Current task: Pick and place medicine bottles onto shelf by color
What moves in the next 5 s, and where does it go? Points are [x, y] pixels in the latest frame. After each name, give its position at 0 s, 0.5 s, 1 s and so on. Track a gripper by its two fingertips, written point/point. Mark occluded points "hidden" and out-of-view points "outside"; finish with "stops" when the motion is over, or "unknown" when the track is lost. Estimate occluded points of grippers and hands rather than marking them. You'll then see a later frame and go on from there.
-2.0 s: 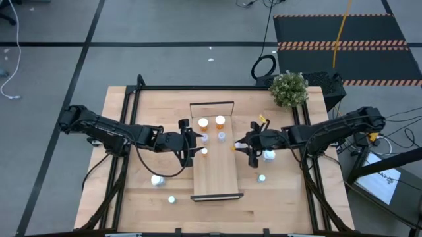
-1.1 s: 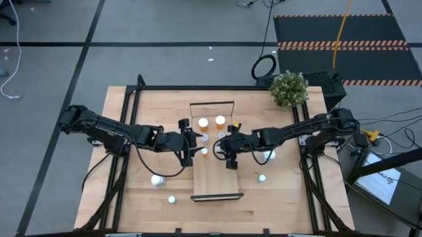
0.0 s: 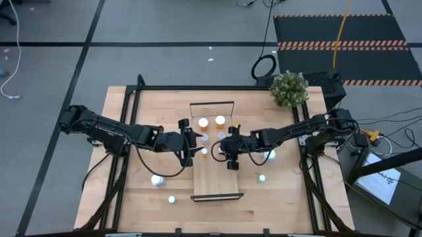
robot's left gripper: [203, 136]/[204, 146] [203, 136]/[204, 146] [203, 136]/[204, 146] [201, 143]/[201, 154] [181, 149]/[183, 159] [165, 170]/[162, 180] [162, 176]/[155, 185] [164, 176]/[150, 188] [166, 175]/[152, 184] [165, 177]/[156, 183] [168, 172]/[157, 186]
robot's right gripper: [219, 153]/[220, 147] [219, 153]/[220, 147] [218, 154]/[219, 144] [222, 155]/[222, 143] [233, 156]/[233, 144] [235, 159]/[235, 147] [234, 161]/[234, 149] stops

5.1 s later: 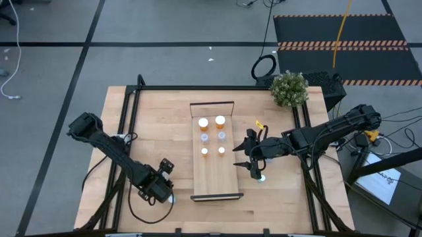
large white medicine bottle: [162, 178] [162, 178] hidden hidden [188, 169] [196, 168] hidden hidden hidden hidden hidden
robot's left gripper: [168, 172]/[157, 186] [166, 175]/[160, 183] [170, 176]/[165, 186] [180, 168]/[176, 180] [190, 159]/[189, 171] [197, 160]/[197, 171] [203, 161]/[203, 172] [204, 160]/[205, 171] [205, 160]/[206, 171] [206, 159]/[207, 173] [207, 160]/[209, 175]

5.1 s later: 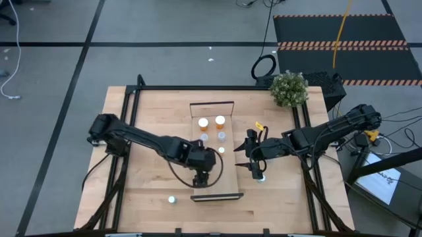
large white medicine bottle: [269, 155] hidden hidden hidden [269, 155] [269, 155] [268, 155] [262, 154] [249, 154] [237, 153] [233, 157]
robot's left gripper: [207, 159]/[209, 174] [195, 140]/[199, 156] [186, 132]/[189, 143] [183, 134]/[186, 144] stops
robot's right gripper: [235, 164]/[234, 151] [243, 159]/[245, 148] [252, 150]/[260, 143] [263, 154]/[273, 150] [266, 155]/[279, 150] [262, 156]/[275, 153] [265, 155]/[274, 152] [257, 158]/[264, 152] [242, 159]/[246, 149] [234, 160]/[235, 148] [232, 162]/[230, 150]

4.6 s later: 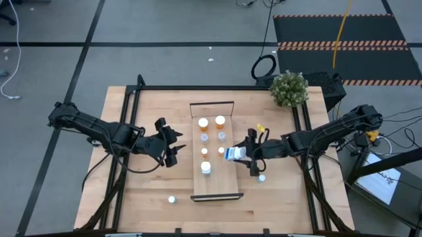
large white medicine bottle: [235, 153] [232, 157] [226, 160] [220, 162] [222, 167] stops
robot's right gripper: [234, 160]/[233, 148] [232, 164]/[230, 151] [229, 163]/[226, 150] [220, 169]/[217, 156] [224, 172]/[220, 161] [226, 172]/[222, 161] [225, 174]/[221, 163] [226, 174]/[221, 162] [224, 174]/[220, 162] stops

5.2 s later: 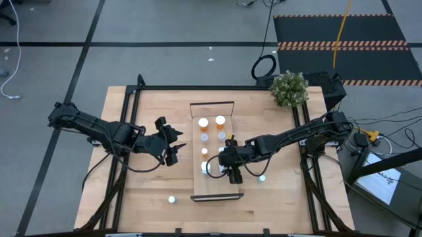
robot's left gripper: [183, 133]/[186, 143] [183, 133]/[186, 143] [183, 133]/[186, 143] [183, 133]/[186, 143] [184, 145]/[186, 155] [179, 174]/[180, 184] [172, 194]/[172, 207] [174, 194]/[175, 207] [173, 195]/[173, 203] [173, 196]/[173, 203] [178, 192]/[178, 199]
robot's right gripper: [222, 171]/[221, 161] [222, 171]/[221, 161] [222, 171]/[221, 159] [222, 171]/[221, 157] [232, 170]/[232, 156] [238, 170]/[238, 157] [240, 171]/[240, 159] [241, 173]/[240, 161] [242, 178]/[241, 165] stops

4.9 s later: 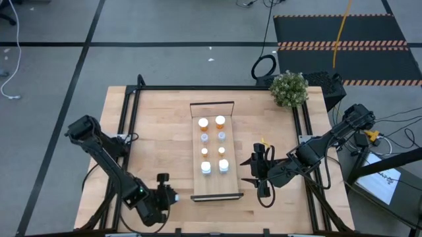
small light blue bottle: [175, 197] [182, 187] [191, 184] [196, 183] [199, 183] [203, 183] [204, 184] [204, 185] stops
robot's left gripper: [177, 194]/[176, 201] [186, 180]/[185, 187] [195, 180]/[192, 186] [200, 181]/[196, 186] [203, 182]/[199, 187] [205, 182]/[200, 186] [206, 182]/[201, 186] [207, 183]/[202, 187] [206, 183]/[202, 187] [207, 184]/[203, 188] [210, 185]/[205, 189]

